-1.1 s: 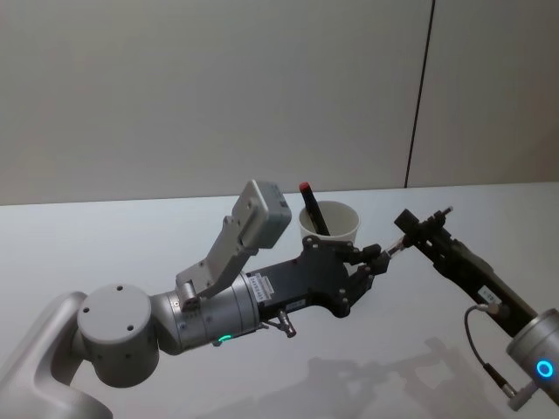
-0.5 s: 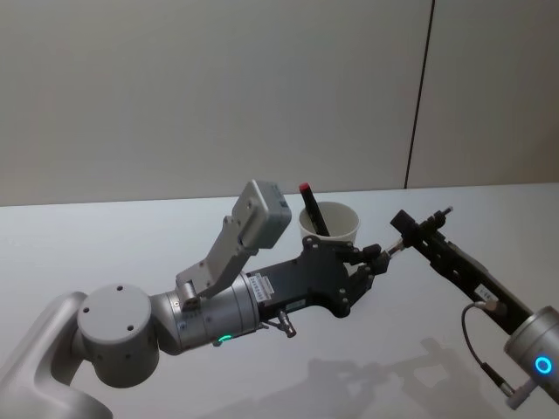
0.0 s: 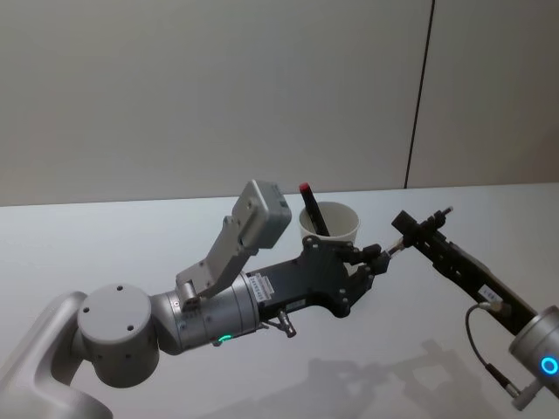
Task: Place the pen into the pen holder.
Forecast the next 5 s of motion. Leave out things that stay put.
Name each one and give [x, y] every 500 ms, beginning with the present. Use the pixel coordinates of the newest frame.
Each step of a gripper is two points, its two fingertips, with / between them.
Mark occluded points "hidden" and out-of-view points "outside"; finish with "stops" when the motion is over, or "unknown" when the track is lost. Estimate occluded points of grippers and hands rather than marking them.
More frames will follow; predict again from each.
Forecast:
black pen with clear barrel: [401, 244] [401, 244] [402, 243] [403, 242] [404, 241] [407, 240] [415, 233] [425, 217] [427, 197] [422, 181] [416, 164]
left gripper: [379, 250]/[387, 258] [379, 250]/[387, 258] [380, 249]/[388, 258] [380, 249]/[388, 258] [379, 247]/[390, 260] [372, 237]/[399, 274] [368, 231]/[403, 282] stops
right gripper: [399, 218]/[414, 234] [402, 220]/[417, 234] [411, 217]/[423, 227] [420, 214]/[428, 220] [428, 212]/[434, 214] [432, 209]/[438, 210] [438, 201]/[444, 200] [443, 185]/[450, 184] [443, 167]/[449, 165] [436, 151]/[443, 148] [430, 135]/[436, 132]

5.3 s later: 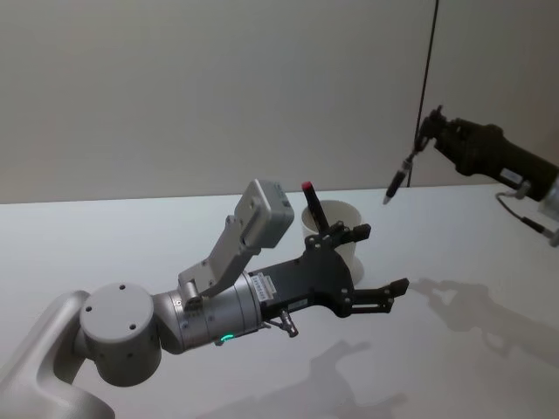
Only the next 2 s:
black pen with clear barrel: [413, 155] [386, 155] [372, 163] [344, 212] hidden
right gripper: [426, 126]/[432, 122] [397, 126]/[404, 121] [381, 134]/[386, 130] [362, 144]/[372, 137] [349, 152]/[369, 138]

